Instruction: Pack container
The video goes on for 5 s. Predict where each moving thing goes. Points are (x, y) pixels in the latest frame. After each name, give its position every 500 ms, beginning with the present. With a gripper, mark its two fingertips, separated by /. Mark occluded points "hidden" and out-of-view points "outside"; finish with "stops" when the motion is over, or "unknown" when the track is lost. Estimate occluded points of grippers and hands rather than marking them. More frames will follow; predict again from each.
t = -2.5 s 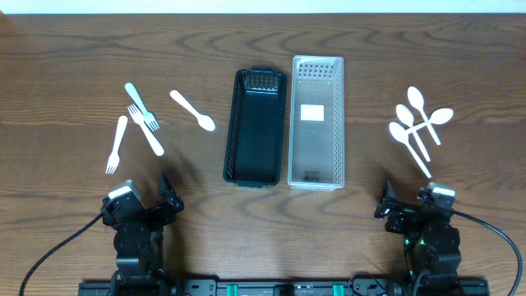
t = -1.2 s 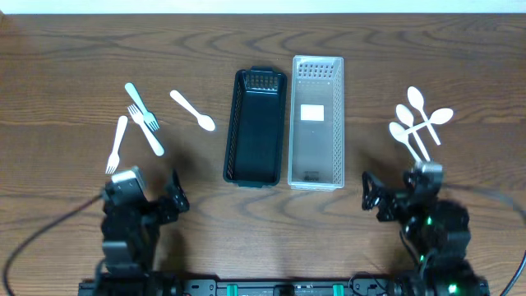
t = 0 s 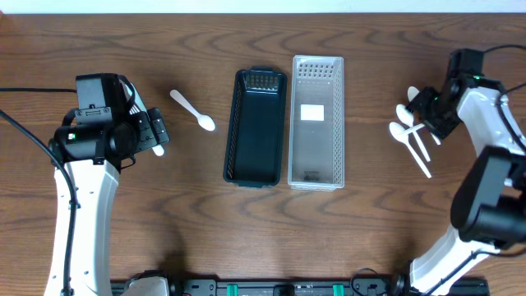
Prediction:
white plastic spoon: (431, 121) (431, 122) (432, 125) (429, 118) (395, 113) (329, 122) (316, 124) stops
white plastic spoon: (423, 114) (423, 114) (423, 114) (423, 114) (423, 114) (423, 114) (423, 114) (423, 114) (423, 113) (424, 108) (422, 85)
robot's right gripper: (411, 114)/(429, 130) (419, 122)/(432, 135) (419, 125)/(429, 134) (421, 131)/(421, 132) (384, 81)/(385, 81) (318, 116)/(327, 117) (357, 70)/(386, 76) (410, 109)/(436, 106) (411, 113)/(430, 109) (422, 113)/(423, 113) (417, 78)/(418, 78)

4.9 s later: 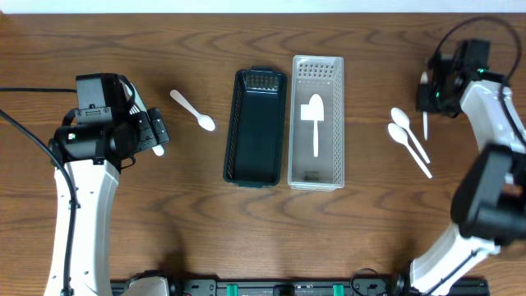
white plastic spoon: (425, 104) (341, 108) (308, 128) (305, 132) stops
white plastic spoon: (409, 133) hidden hidden (409, 133) (409, 133) (409, 133) hidden hidden (443, 123) stops
white plastic spoon: (408, 149) hidden hidden (408, 149) (408, 149) (408, 149) (411, 153) (391, 136) (344, 95) (314, 136) (314, 136)
robot's right gripper: (422, 97)/(422, 97) (332, 93)/(333, 93) (304, 105)/(327, 106) (402, 100)/(427, 95) (398, 136)/(415, 131) (398, 145)/(410, 142) (409, 152)/(412, 152) (399, 155)/(400, 155) (341, 100)/(341, 100) (303, 115)/(323, 114) (432, 69)/(455, 63)

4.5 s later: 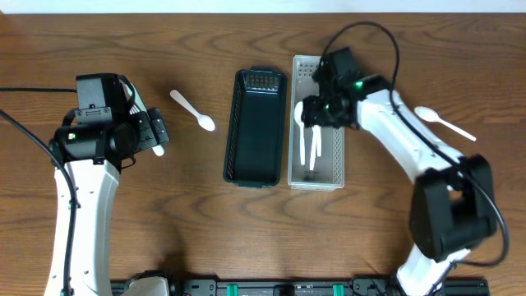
white plastic spoon: (443, 123) (443, 123) (443, 123) (404, 88) (393, 79) (396, 76) (409, 63) (417, 57) (417, 56) (416, 59) (415, 71)
robot's right gripper: (303, 115)/(323, 114) (432, 69)/(455, 63) (437, 104)/(456, 95) (435, 120)/(449, 113) (420, 107)/(436, 99) (397, 67)/(415, 58) (391, 81)/(407, 74) (391, 71)/(410, 66) (407, 31)/(425, 32) (403, 44)/(420, 48) (401, 64)/(420, 69)

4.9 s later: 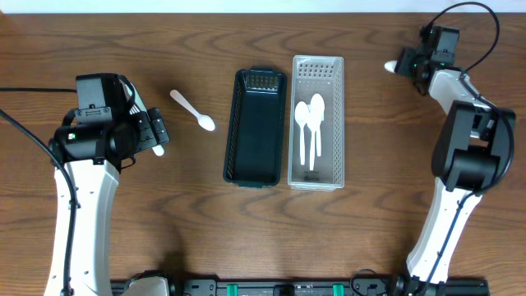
white plastic spoon: (415, 69) (413, 81) (413, 81) (414, 84) (417, 109) (415, 121) (392, 93) (340, 81) (318, 127) (313, 136) (313, 136)
robot's left gripper: (115, 141)/(158, 127) (115, 141)/(158, 127) (115, 141)/(158, 127) (115, 141)/(158, 127) (115, 141)/(158, 127) (115, 141)/(158, 127) (115, 141)/(158, 127) (115, 141)/(158, 127) (115, 141)/(158, 127) (125, 142)/(166, 129) (136, 144)/(167, 116)
robot's right gripper: (400, 59)/(417, 63) (421, 65)/(446, 72) (434, 41)/(459, 48) (417, 75)/(437, 82) (412, 109)/(429, 115) (409, 128)/(414, 130) (397, 103)/(398, 103) (331, 90)/(333, 90) (301, 104)/(331, 104) (419, 51)/(460, 67) (431, 95)/(469, 115)

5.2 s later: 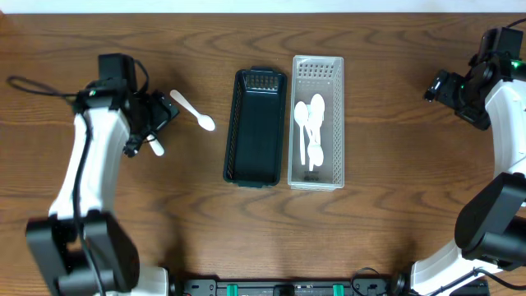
white plastic fork: (145, 130) (145, 130) (145, 130) (145, 130) (145, 130) (145, 130) (145, 130) (145, 130) (148, 123) (151, 114) (229, 124)
robot's left gripper: (141, 142)/(170, 114) (135, 143)/(163, 126) (138, 148)/(159, 136) (140, 141)/(156, 133) (141, 142)/(156, 134) (141, 137)/(155, 130) (141, 138)/(155, 132) (143, 142)/(156, 136) (151, 148)/(154, 146) (155, 118)/(158, 117) (238, 131)/(242, 132)

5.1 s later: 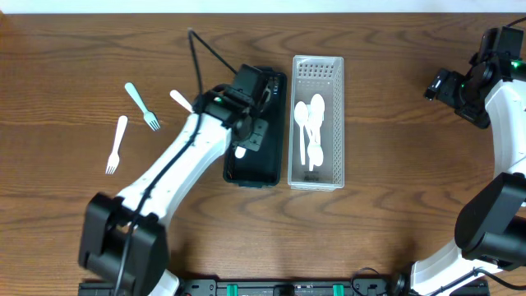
white plastic fork: (251, 127) (253, 142) stops
white plastic fork: (117, 146) (117, 146) (117, 146) (117, 146) (119, 146) (126, 146) (136, 136) (194, 125) (245, 129) (242, 141) (242, 141)
robot's left gripper: (245, 133)/(249, 134) (238, 132)/(259, 136) (151, 99)/(179, 92) (106, 142)/(127, 136) (116, 147)/(135, 148) (125, 148)/(128, 149) (127, 147)/(129, 147) (212, 123)/(214, 123) (248, 131)/(251, 132) (213, 106)/(253, 110) (118, 133)/(141, 114)

